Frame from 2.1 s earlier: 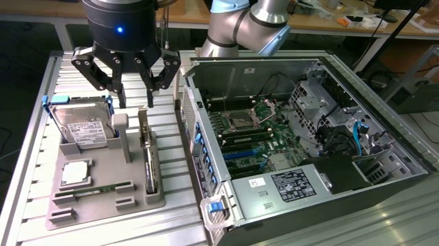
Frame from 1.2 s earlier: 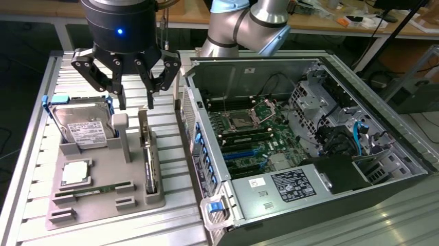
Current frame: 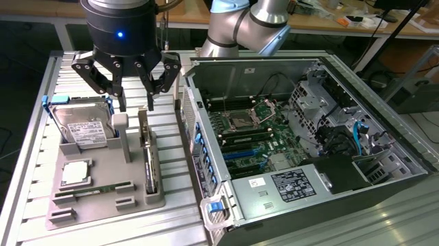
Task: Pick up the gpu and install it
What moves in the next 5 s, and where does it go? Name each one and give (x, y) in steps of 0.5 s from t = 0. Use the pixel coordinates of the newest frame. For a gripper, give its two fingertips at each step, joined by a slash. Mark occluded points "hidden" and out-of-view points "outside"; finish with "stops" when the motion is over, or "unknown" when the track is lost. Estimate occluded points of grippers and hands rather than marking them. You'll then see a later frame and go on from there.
gripper: (149, 106)/(125, 107) (150, 109)/(125, 110) (150, 110)/(126, 111) (151, 111)/(126, 112) (151, 111)/(126, 113) (152, 113)/(128, 114) (153, 114)/(128, 115) (153, 116)/(129, 117) stops

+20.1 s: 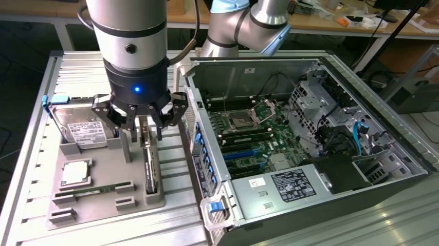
gripper: (158, 136)/(136, 138) (158, 137)/(136, 139) (158, 139)/(136, 140) (158, 140)/(137, 141) (159, 141)/(137, 142) (159, 142)/(137, 144) (159, 143)/(137, 145) (159, 144)/(137, 146) stops

